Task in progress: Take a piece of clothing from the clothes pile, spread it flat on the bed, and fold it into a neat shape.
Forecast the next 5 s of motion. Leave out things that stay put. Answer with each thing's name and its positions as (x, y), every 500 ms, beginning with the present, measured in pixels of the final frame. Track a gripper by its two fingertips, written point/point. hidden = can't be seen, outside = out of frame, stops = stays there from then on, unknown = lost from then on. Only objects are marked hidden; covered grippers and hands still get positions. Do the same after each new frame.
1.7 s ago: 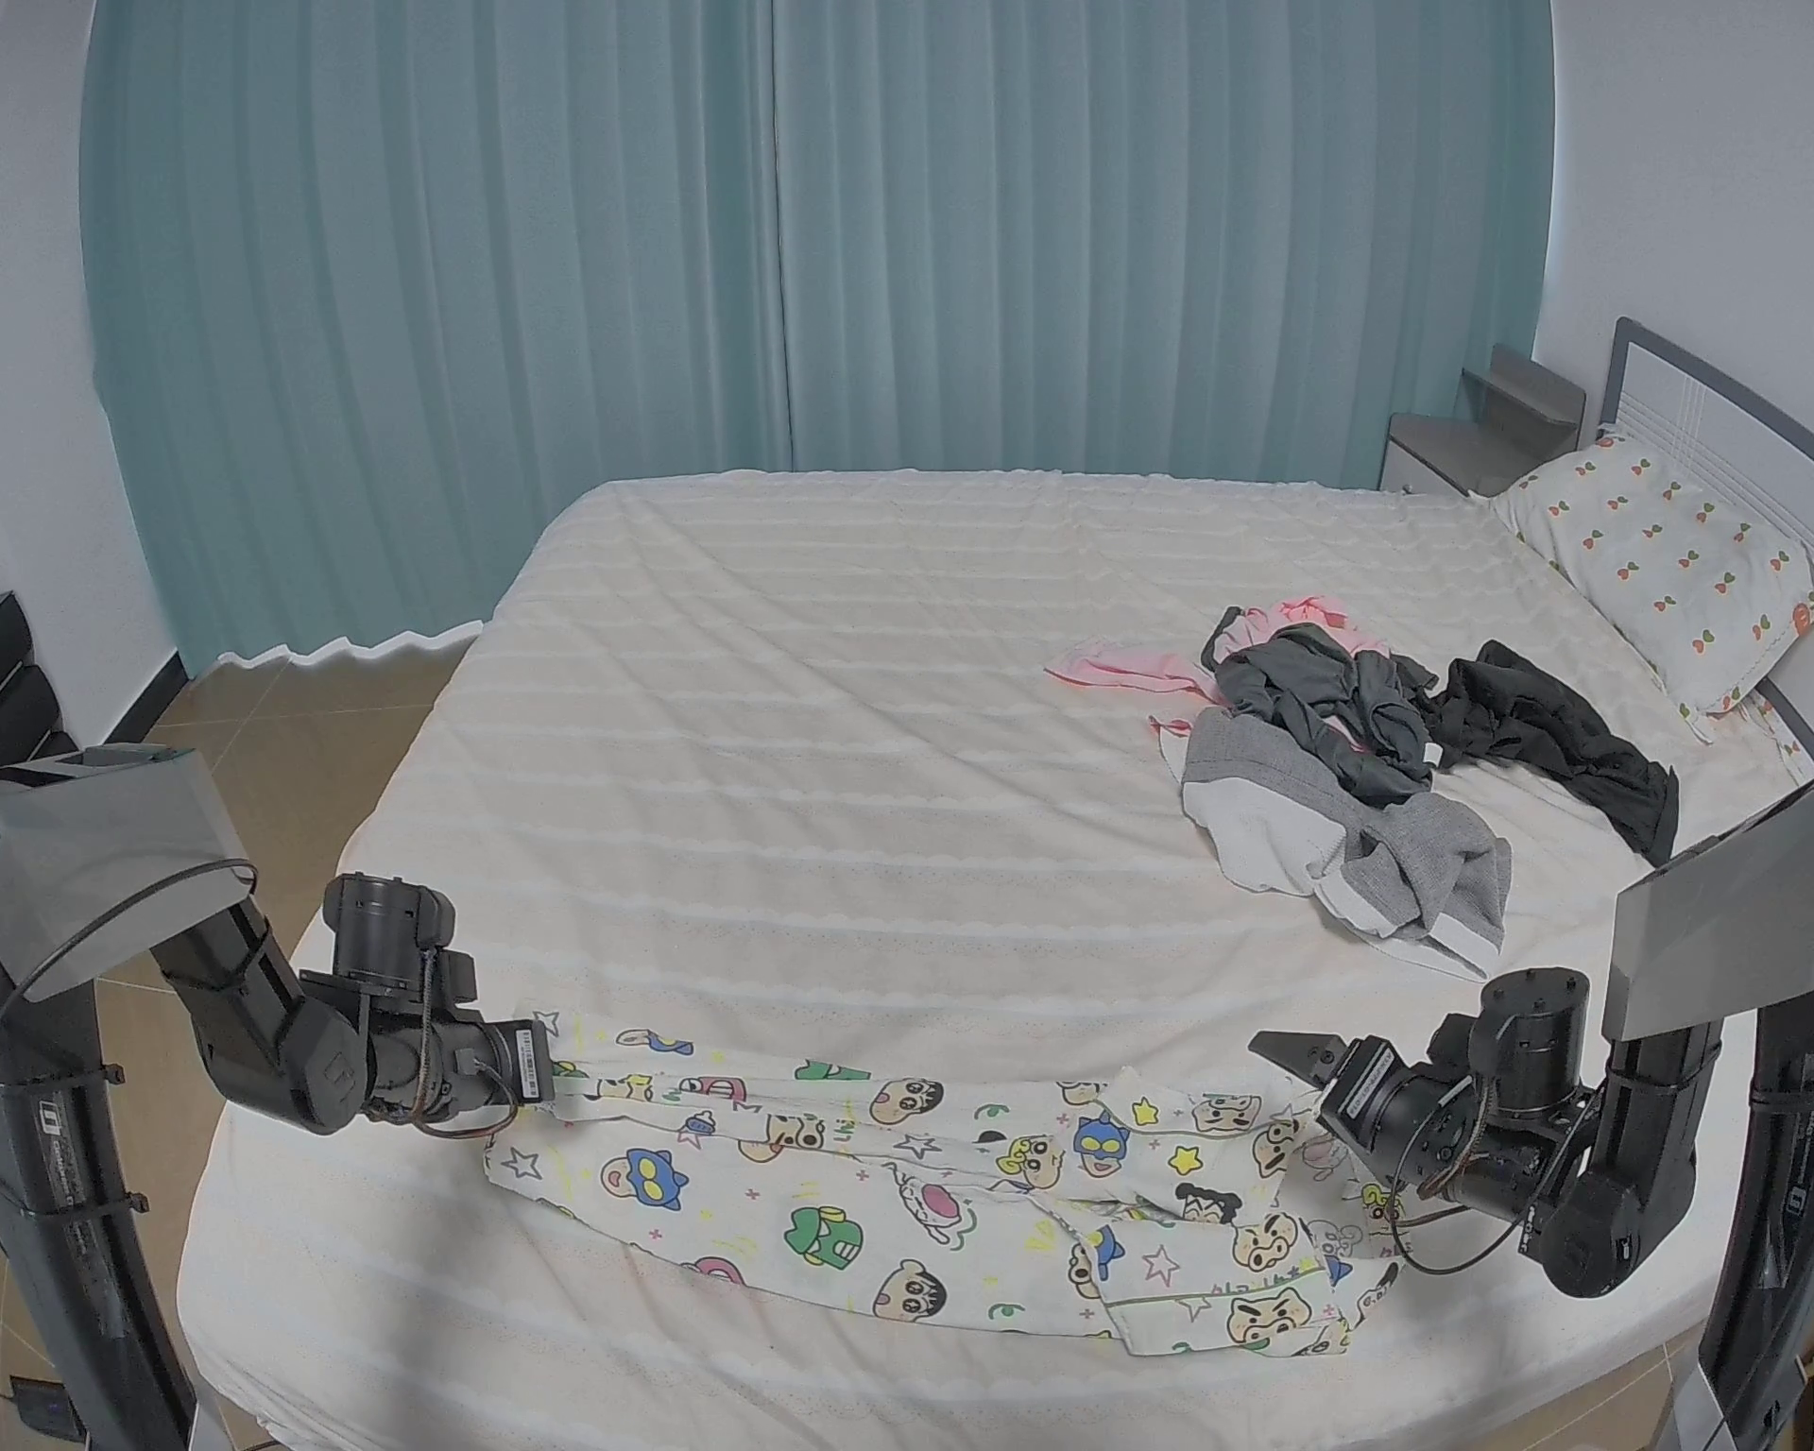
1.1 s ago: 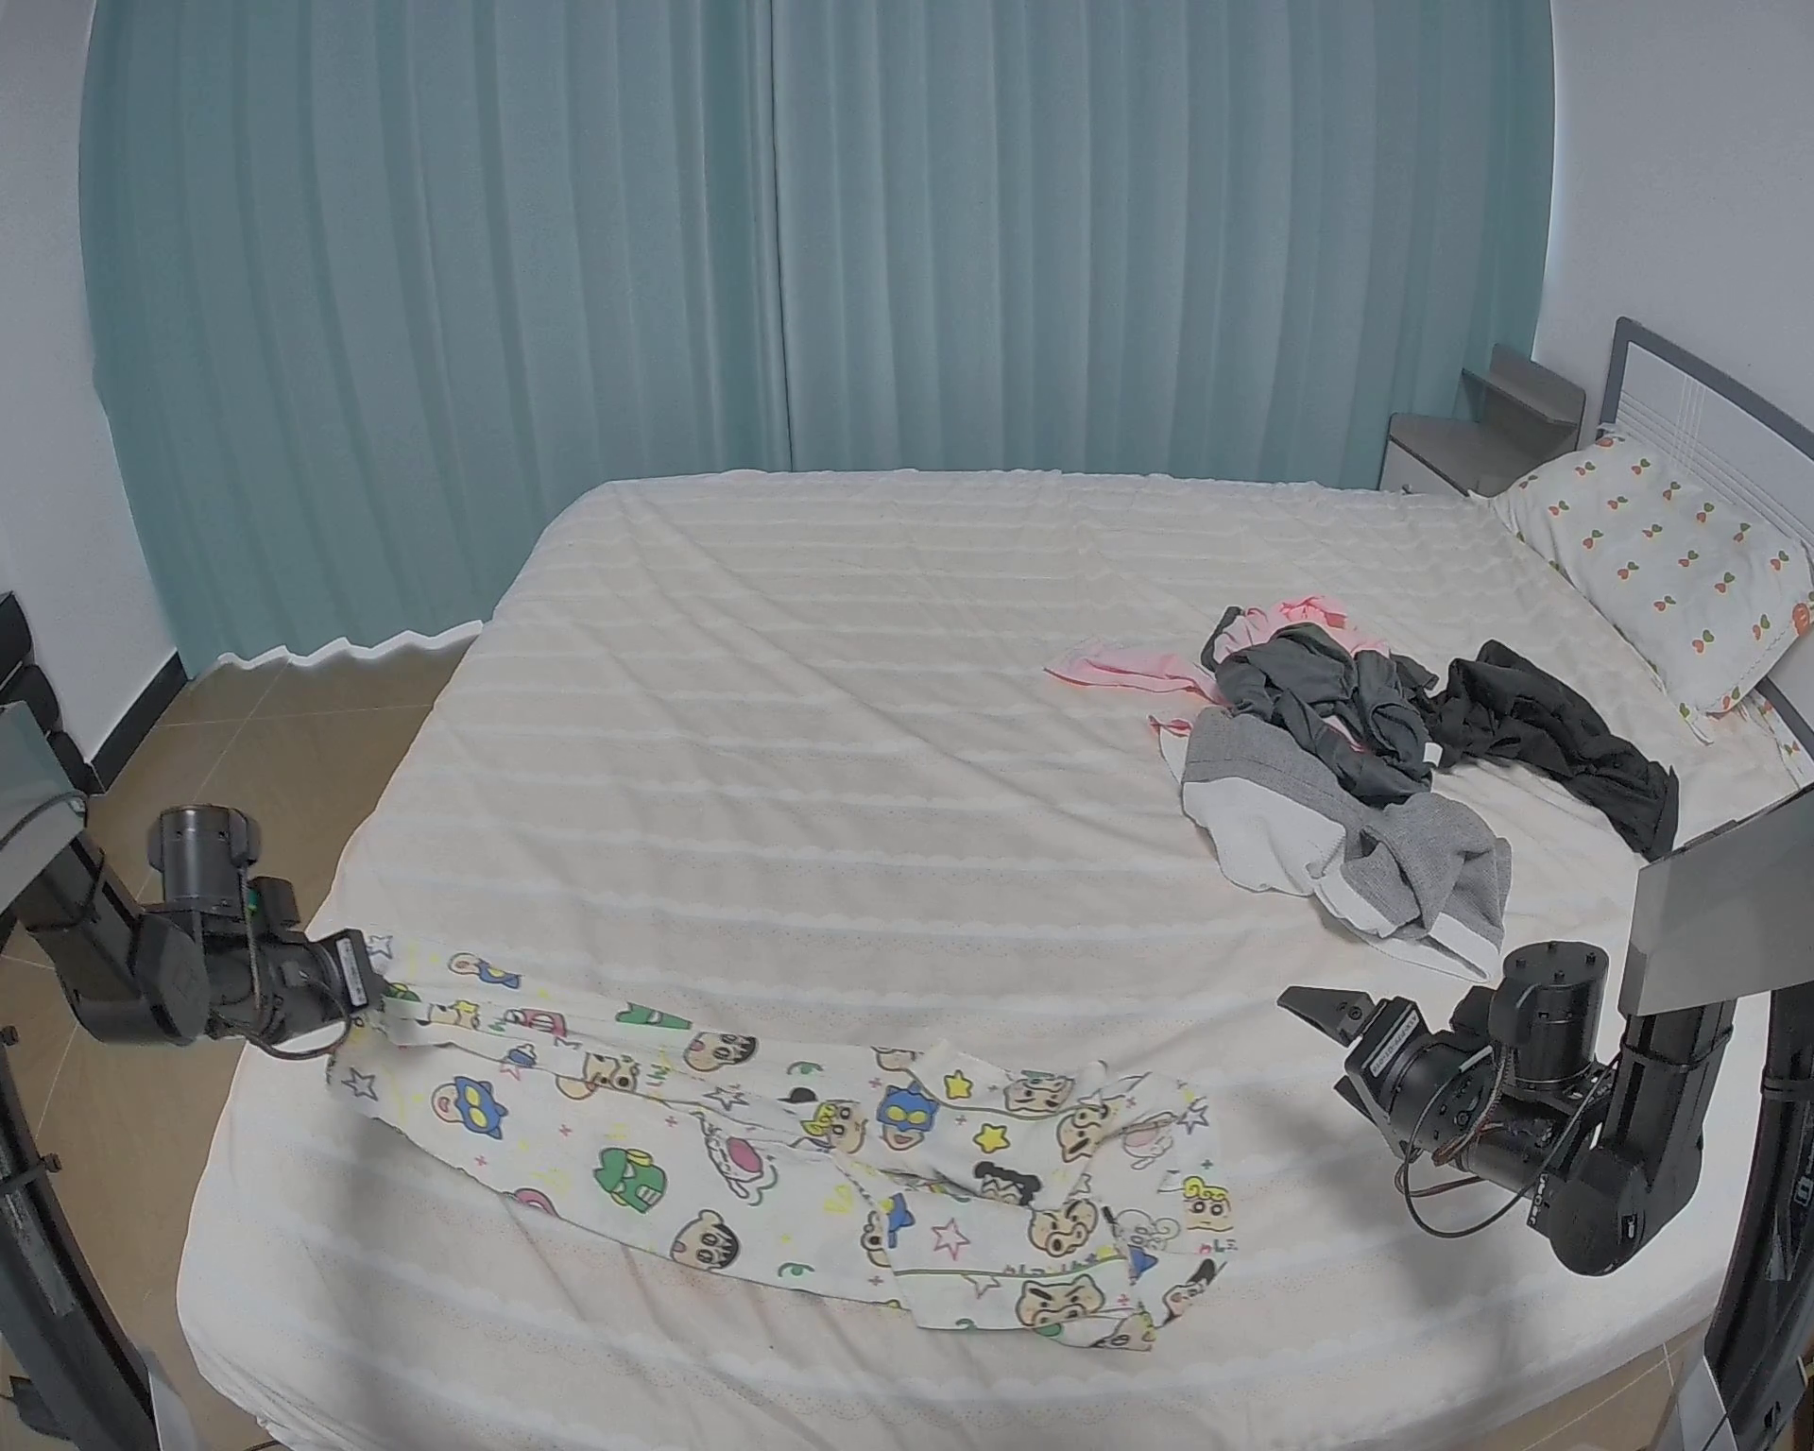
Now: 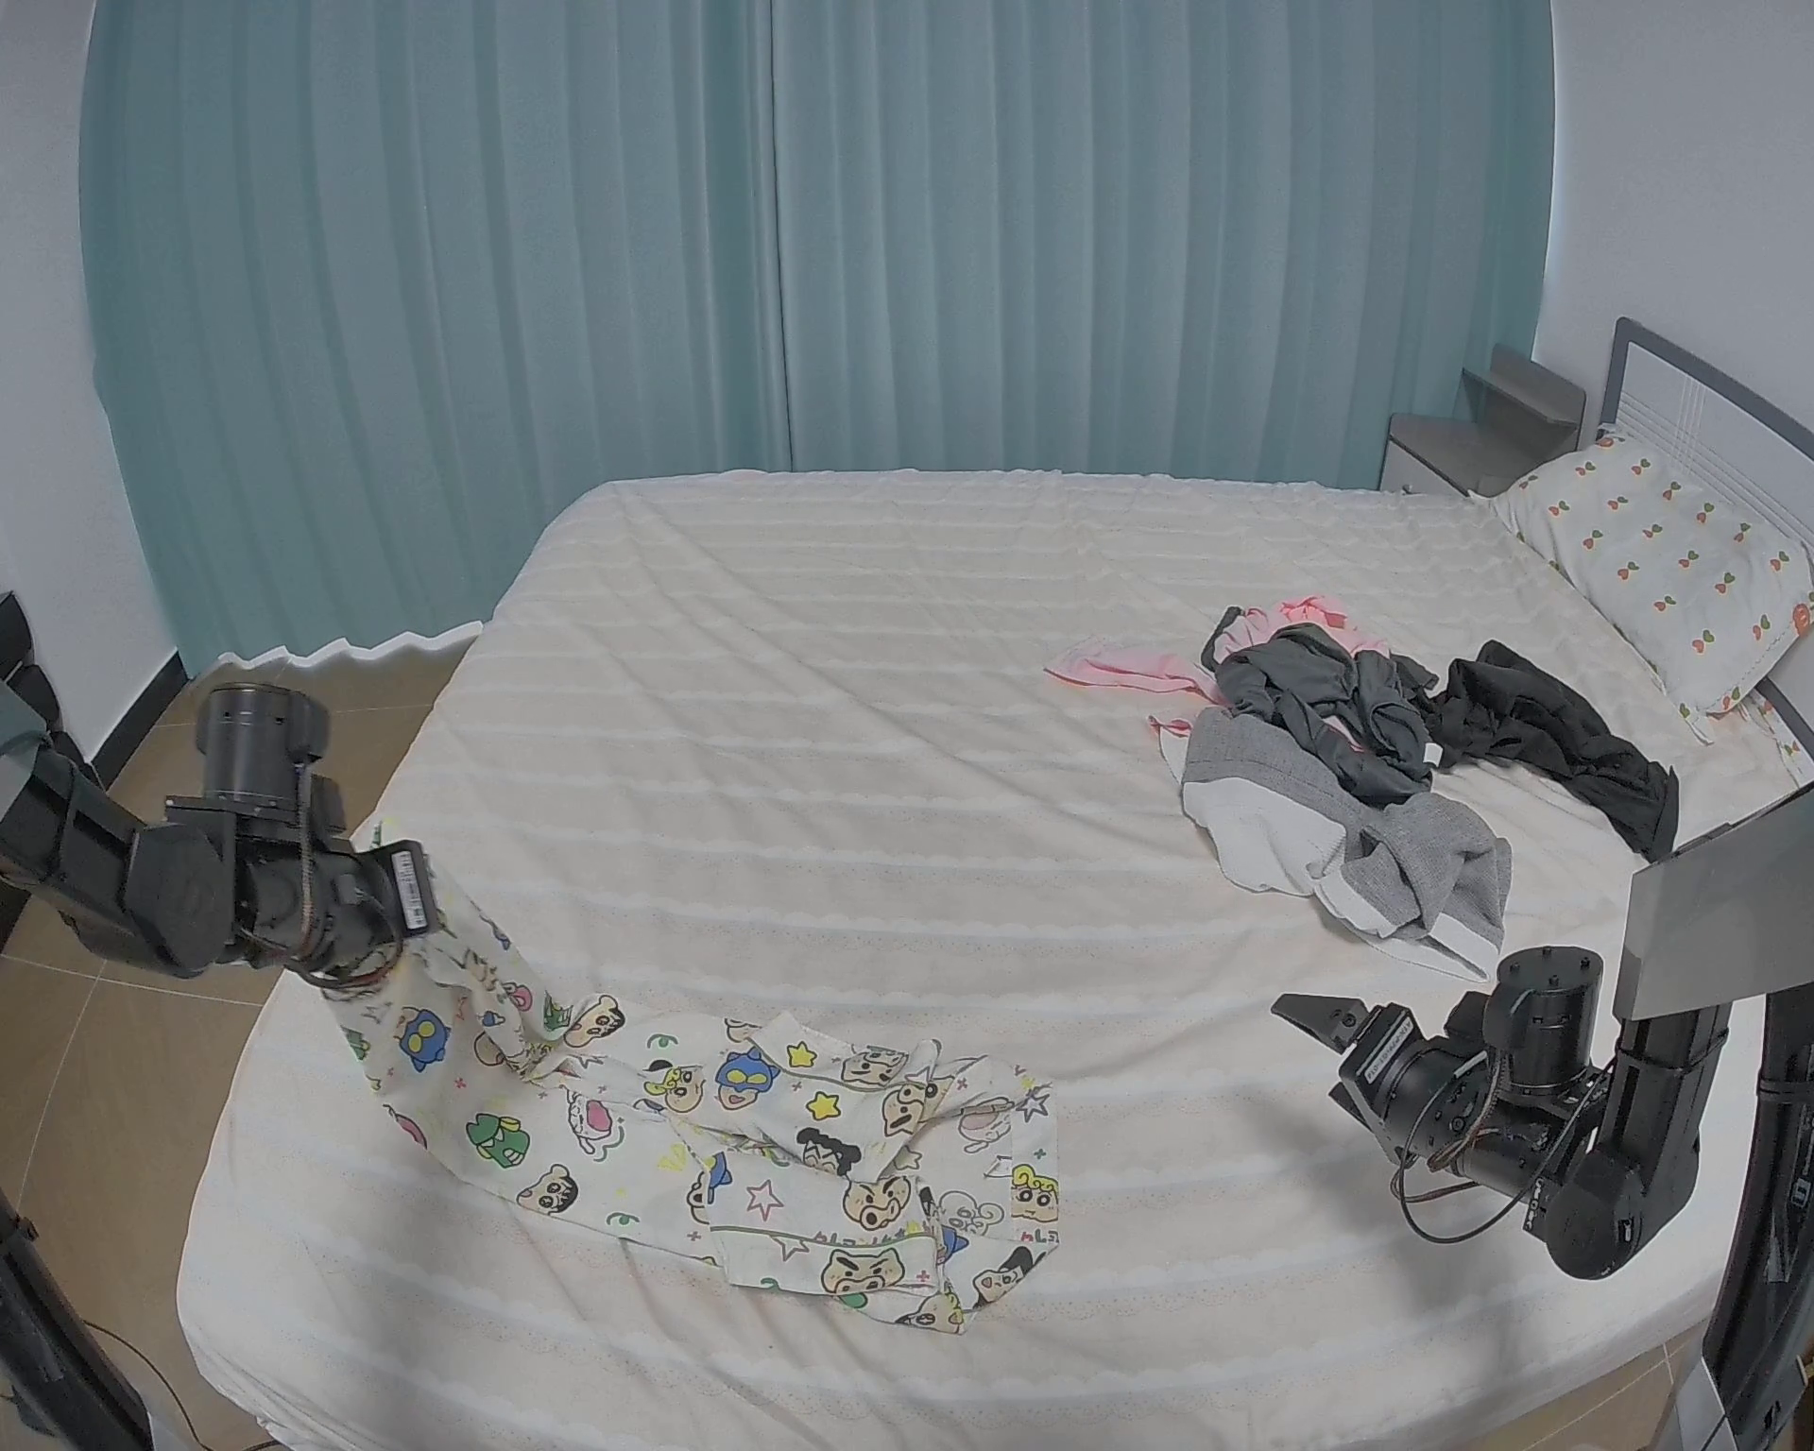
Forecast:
white cartoon-print garment: (706, 1136) (761, 1146) (809, 1157) (828, 1170) (829, 1163) (833, 1128) (854, 1118) (921, 1114) (958, 1125) stops
robot's left gripper: (441, 916)/(448, 914) (744, 969)/(753, 967) (878, 1014)/(887, 1013) (859, 1038)/(1020, 1007) (717, 1078)/(867, 1014) (658, 1106)/(777, 1014) (601, 1064)/(699, 959) (604, 1067)/(696, 963) (624, 1085)/(694, 990) (627, 1130)/(700, 1039) (624, 1133)/(697, 1042)
robot's right gripper: (1281, 1006)/(1335, 1090) (1271, 1019)/(1327, 1101) (1263, 1025)/(1321, 1106) (1261, 1030)/(1319, 1111) (1254, 1042)/(1314, 1121) (1247, 1054)/(1309, 1132) (1203, 1067)/(1274, 1136) (1096, 1086)/(1182, 1136) (1074, 1147)/(1168, 1185) (1029, 1154)/(1132, 1179) (1090, 1182)/(1096, 1184)

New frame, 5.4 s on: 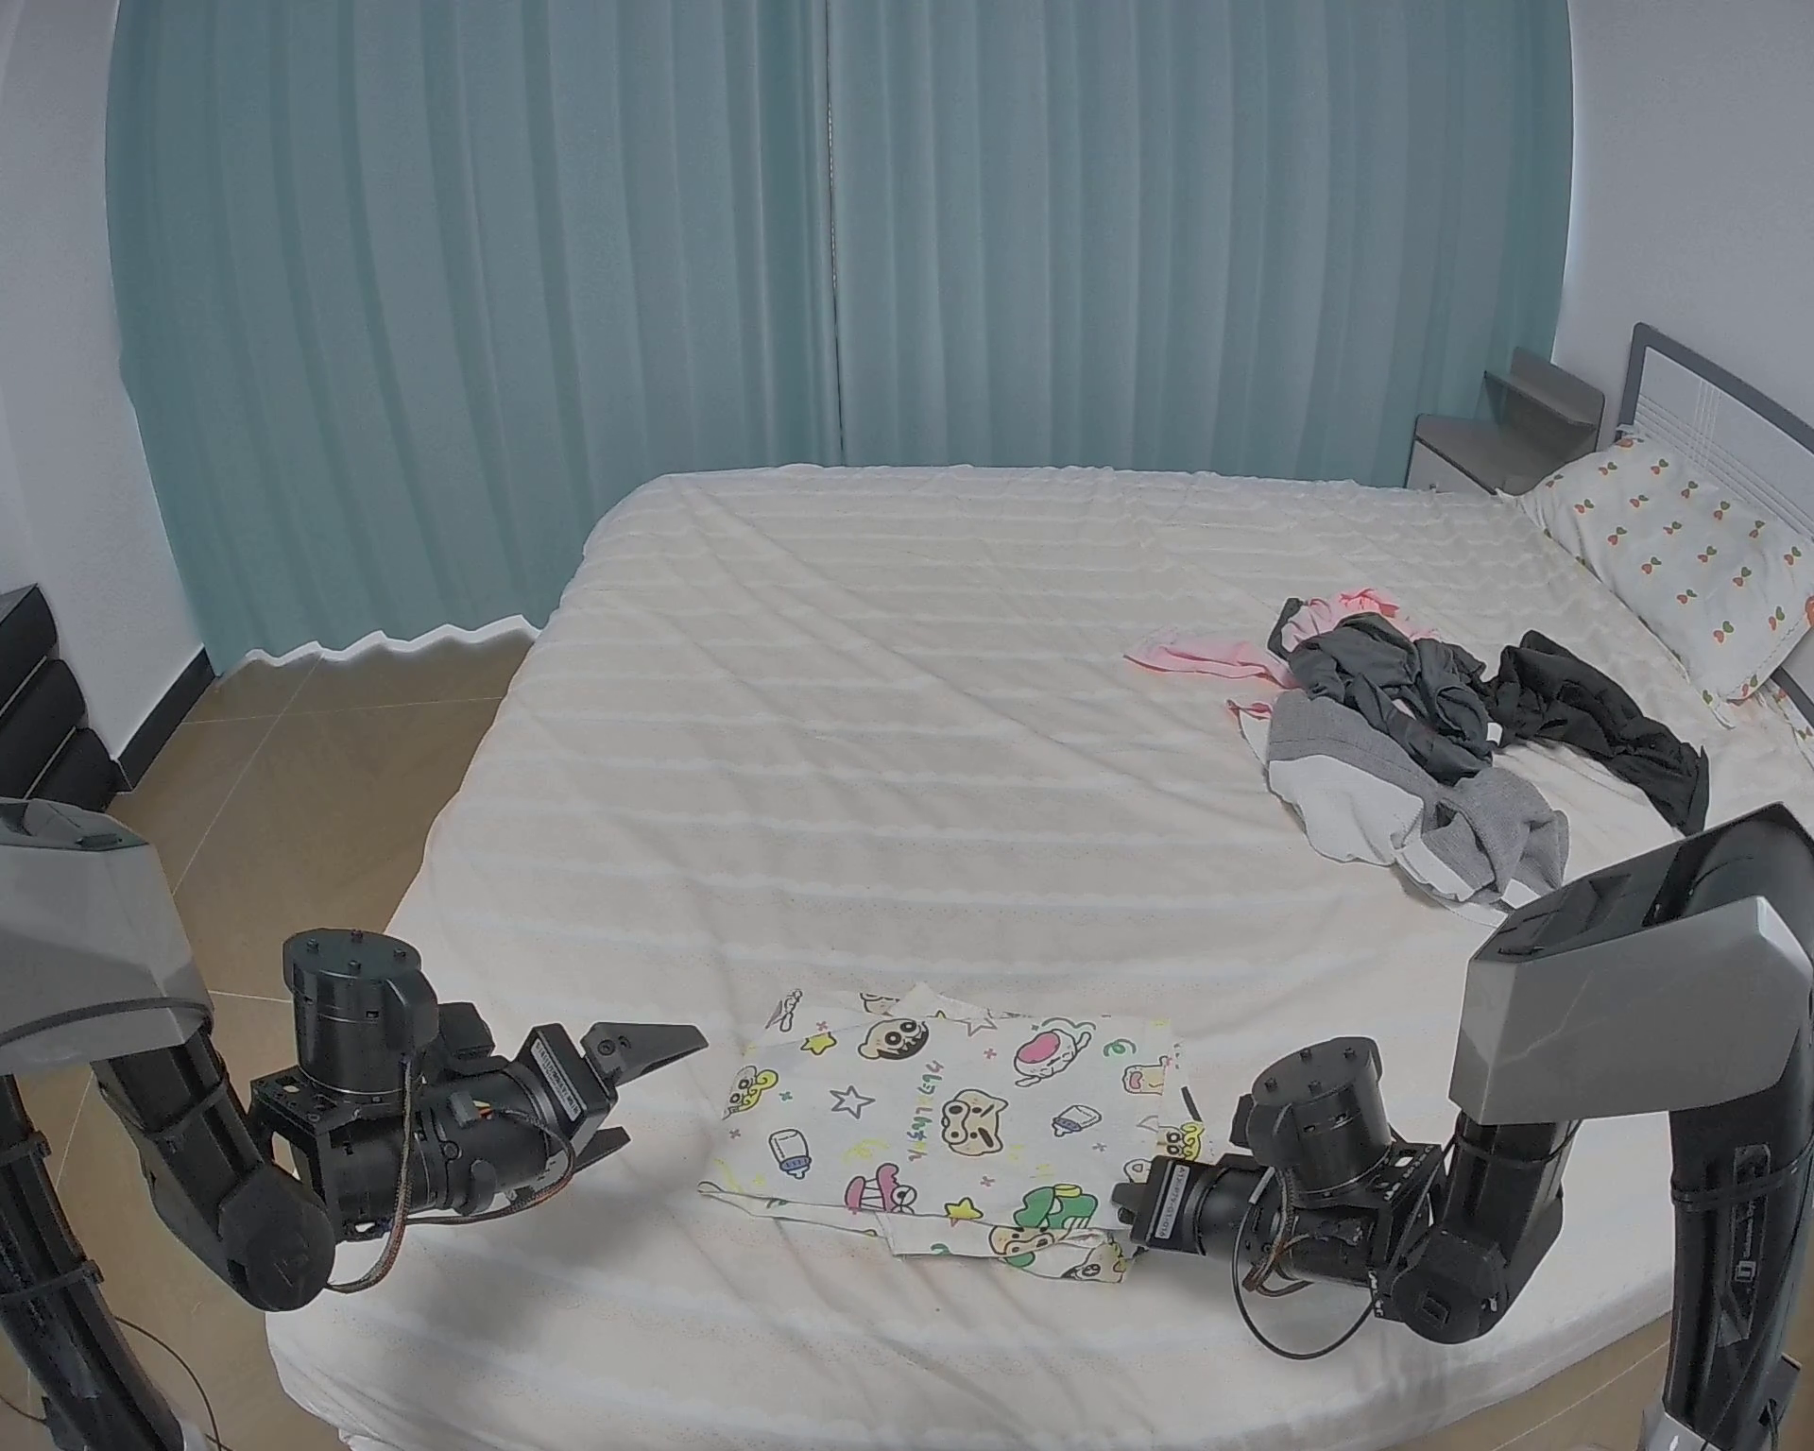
robot's right gripper: (1124, 1190)/(1130, 1191) (1153, 1200)/(1173, 1204) (1105, 1088)/(1207, 1121) (1079, 1014)/(1180, 1054) (1114, 1013)/(1131, 1021) (1164, 988)/(1168, 990) (1159, 988)/(1204, 1013) (1060, 1078)/(1163, 1124) (1056, 1128)/(1164, 1167) (1086, 1151)/(1105, 1156) (1140, 1170)/(1146, 1171)

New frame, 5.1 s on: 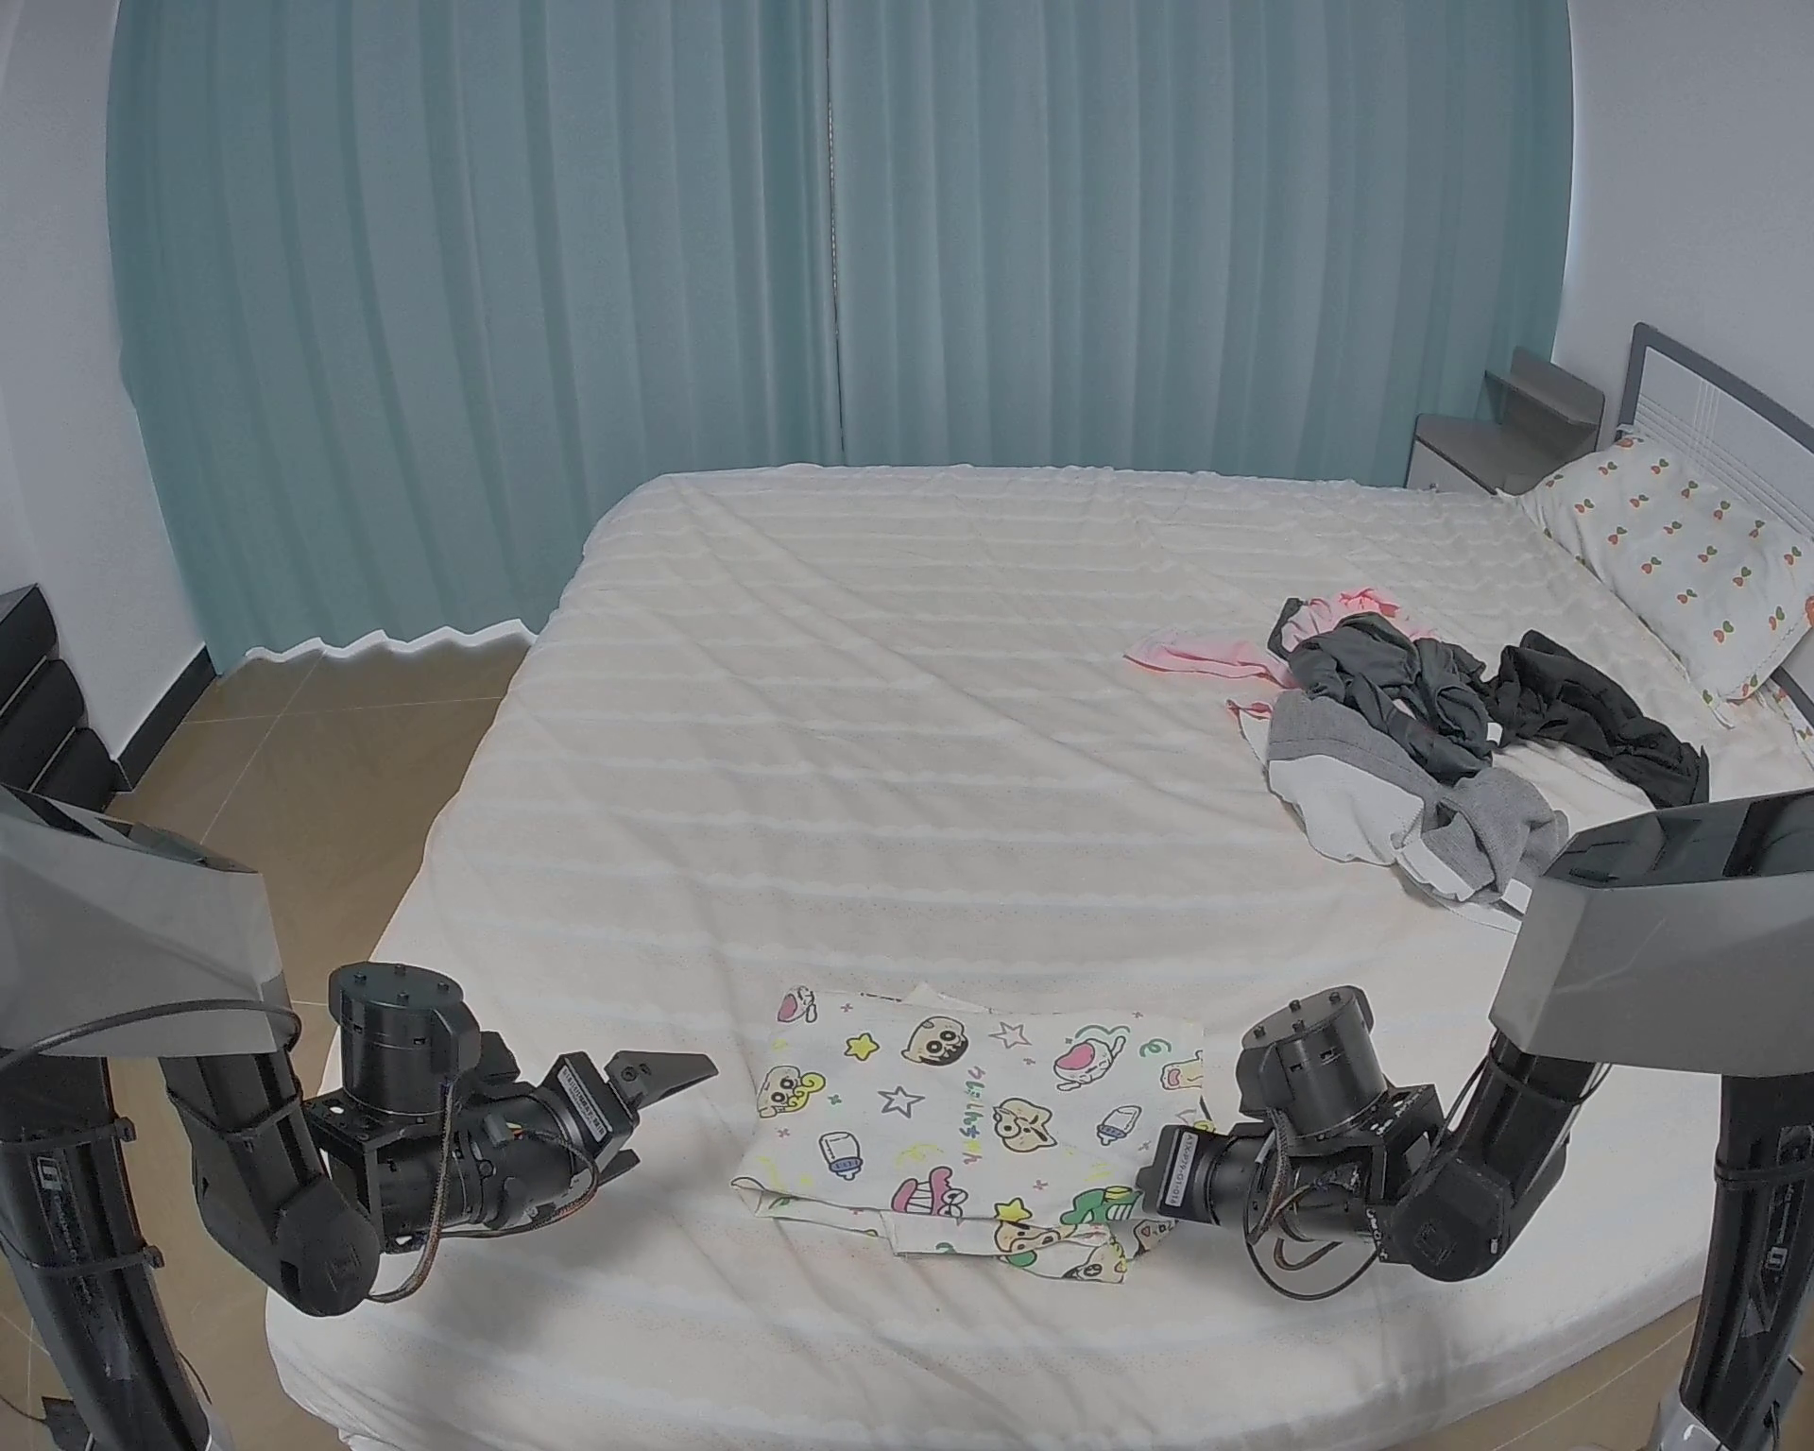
white cartoon-print garment: (984, 1131) (989, 1131) (983, 1131) (981, 1131) (981, 1131) (972, 1139) (969, 1139) (961, 1145) (975, 1122) (1012, 1105) (1019, 1104)
robot's left gripper: (633, 1155)/(707, 1070) (633, 1157)/(708, 1072) (642, 1095)/(743, 1056) (705, 1080)/(813, 1068) (797, 1094)/(885, 1089) (839, 1108)/(850, 1107) (844, 1095)/(854, 1092) (848, 1089)/(859, 1087) (873, 1065)/(885, 1062) (921, 1062)/(933, 1059) (925, 1064)/(937, 1061)
robot's right gripper: (1147, 1177)/(1152, 1178) (1155, 1197)/(1169, 1198) (1133, 1154)/(1249, 1168) (1122, 1135)/(1238, 1142) (1076, 1139)/(1191, 1146) (1103, 1138)/(1112, 1139) (1097, 1107)/(1106, 1109) (1101, 1106)/(1110, 1108) (1112, 1082)/(1121, 1084) (1140, 1052)/(1148, 1055) (1146, 1050)/(1154, 1053)

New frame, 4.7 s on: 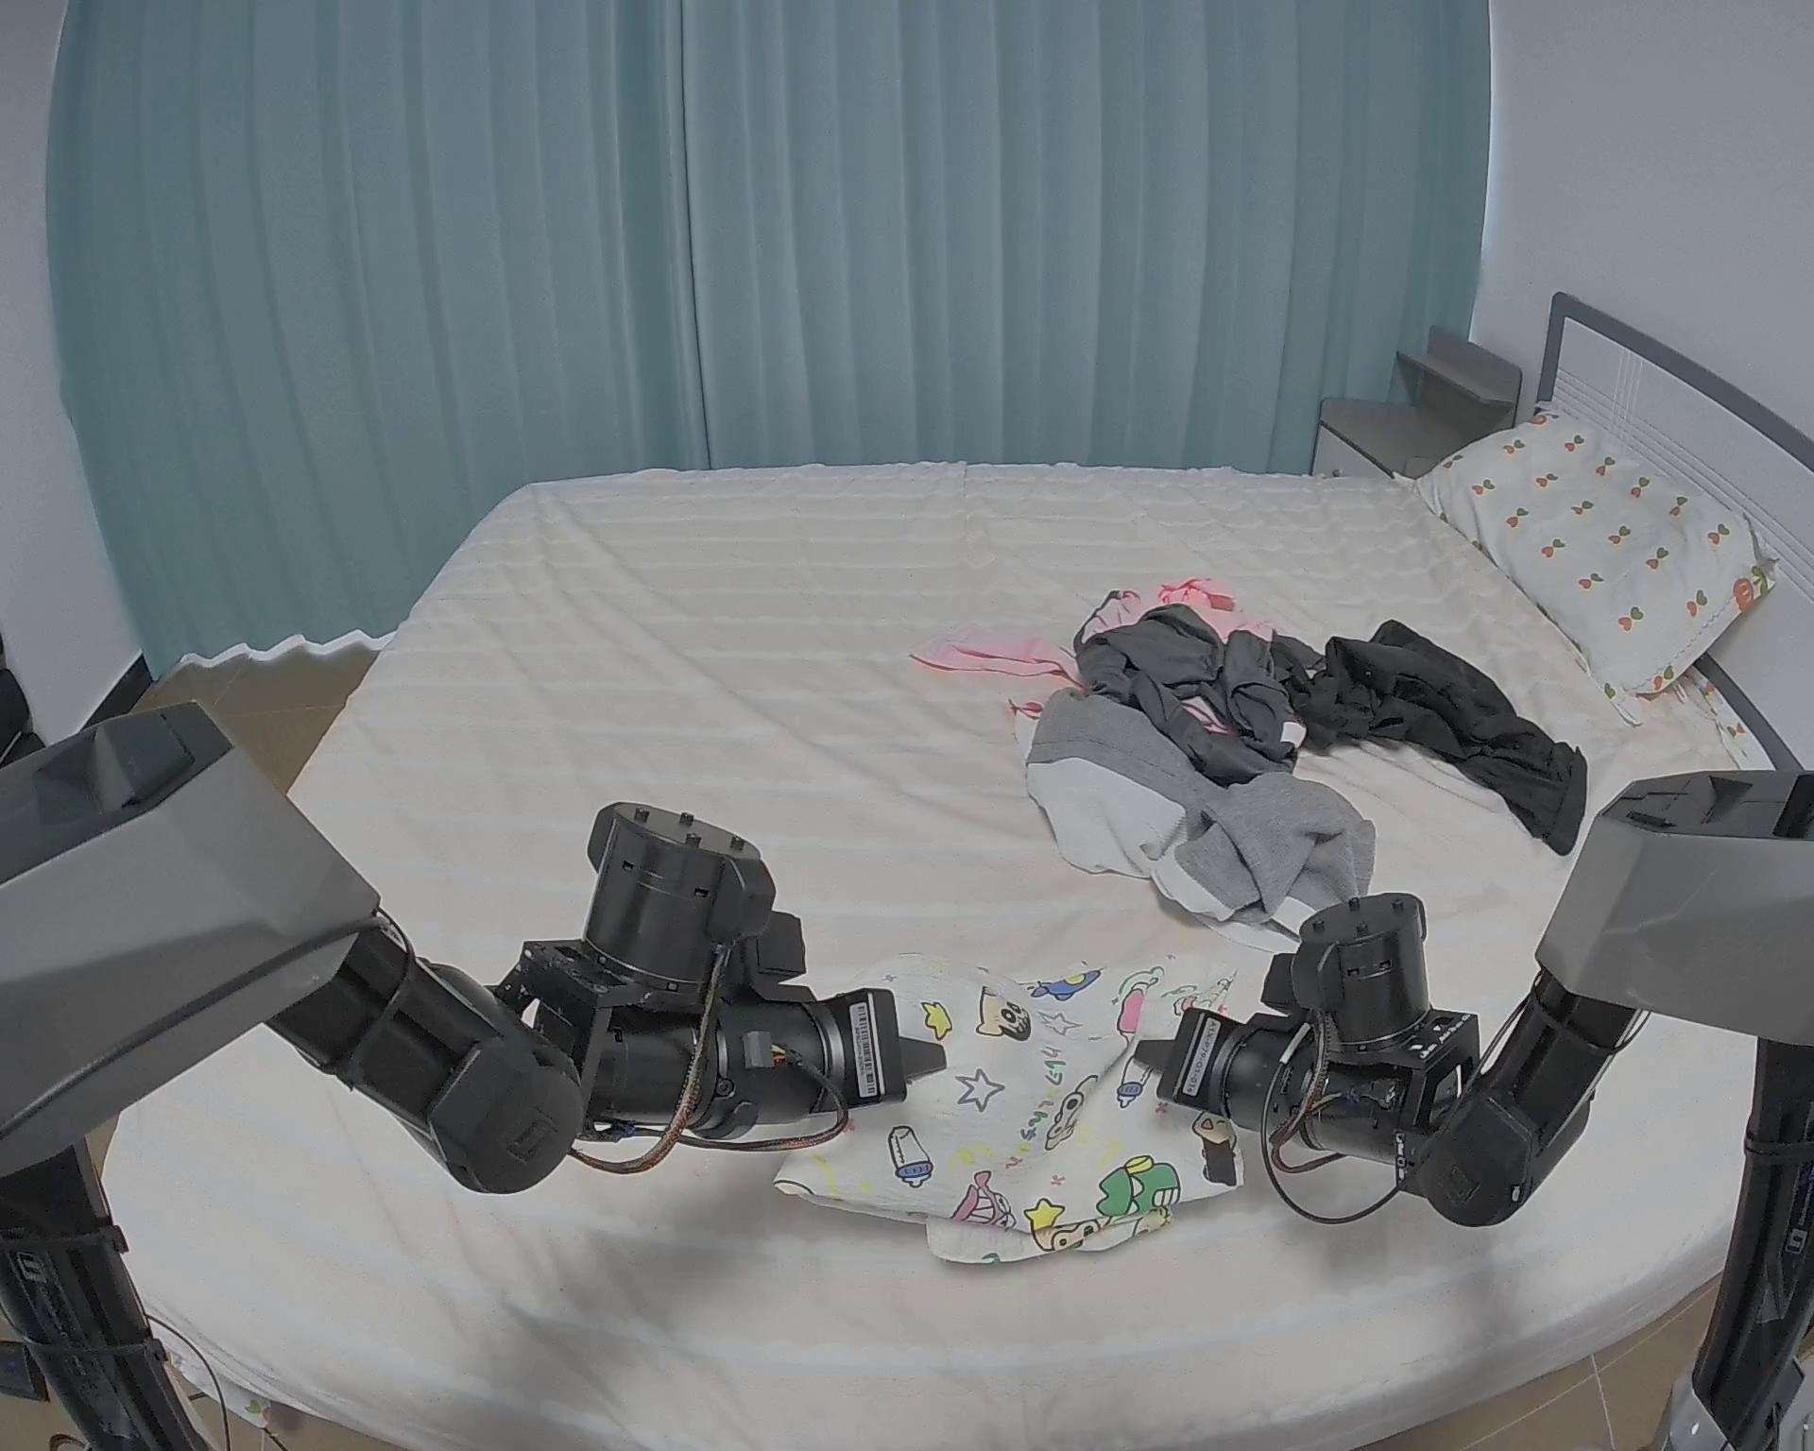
white cartoon-print garment: (1017, 1102) (1020, 1105) (989, 1131) (982, 1157) stops
robot's left gripper: (923, 1062)/(936, 1059) (922, 1068)/(934, 1065) (863, 1092)/(875, 1089) (831, 1136)/(843, 1134) (765, 1156)/(885, 1142) (658, 1075)/(781, 1046) (462, 917)/(581, 865) (236, 964)/(357, 932) (86, 1105)/(210, 1130) (19, 1182)/(130, 1203) outside/(113, 1235)
robot's right gripper: (1144, 1048)/(1152, 1051) (1144, 1053)/(1153, 1056) (1126, 1094)/(1135, 1096) (1128, 1131)/(1137, 1133) (1083, 1136)/(1182, 1149) (1180, 1023)/(1289, 1052) (1385, 891)/(1489, 932) (1618, 1023)/(1707, 1032) (1755, 1134)/outside (1747, 1173)/outside (1727, 1192)/outside

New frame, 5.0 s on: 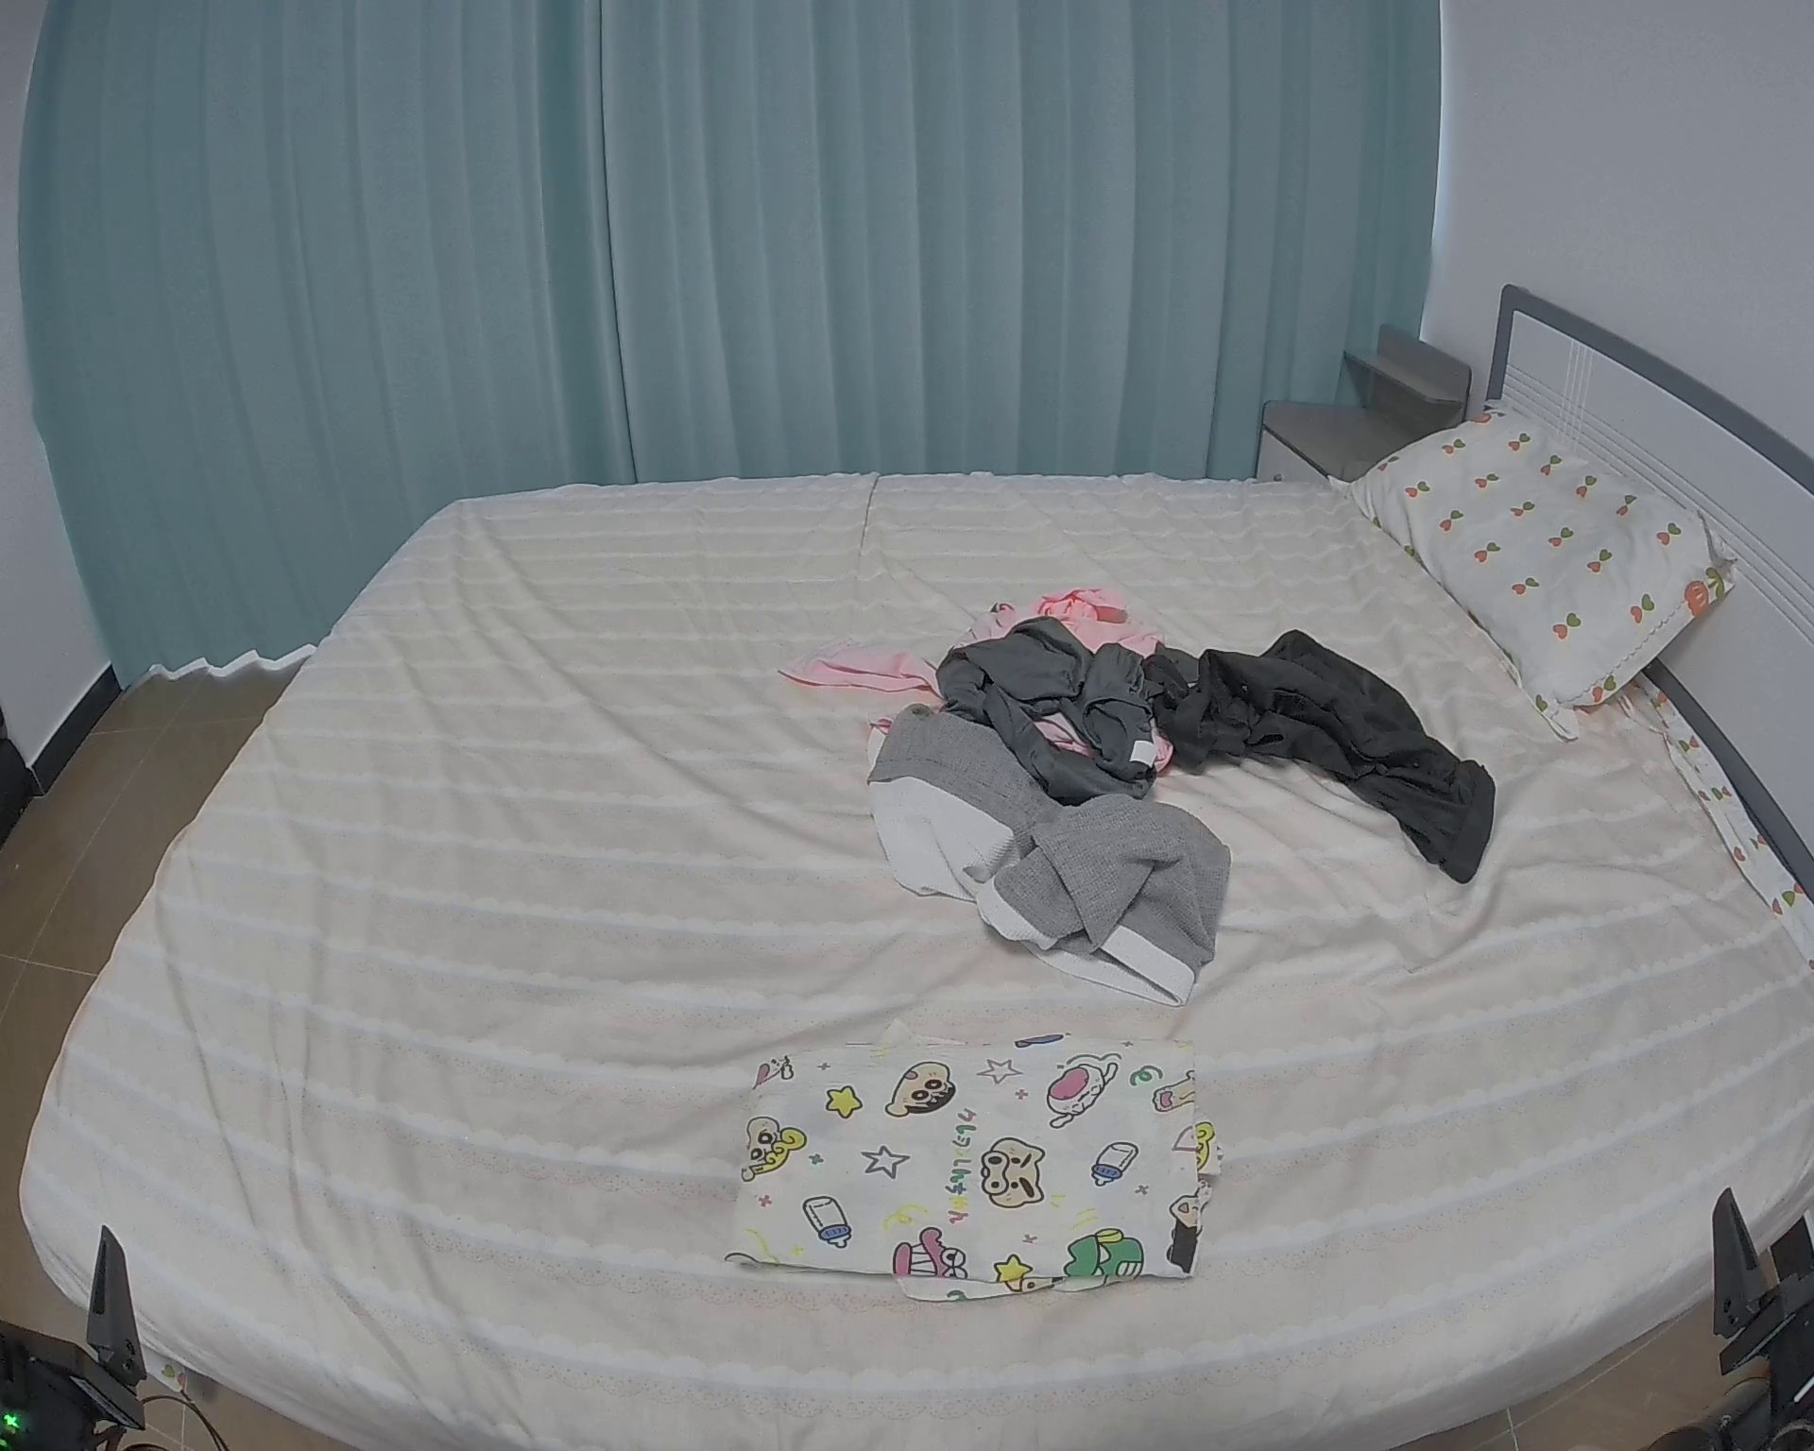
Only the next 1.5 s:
robot's left gripper: outside/(113, 1235) (97, 1211)/(236, 1306) (90, 1212)/(221, 1272) (87, 1211)/(215, 1266)
robot's right gripper: (1727, 1192)/outside (1740, 1184)/outside (1747, 1175)/outside (1692, 1236)/(1802, 1150)

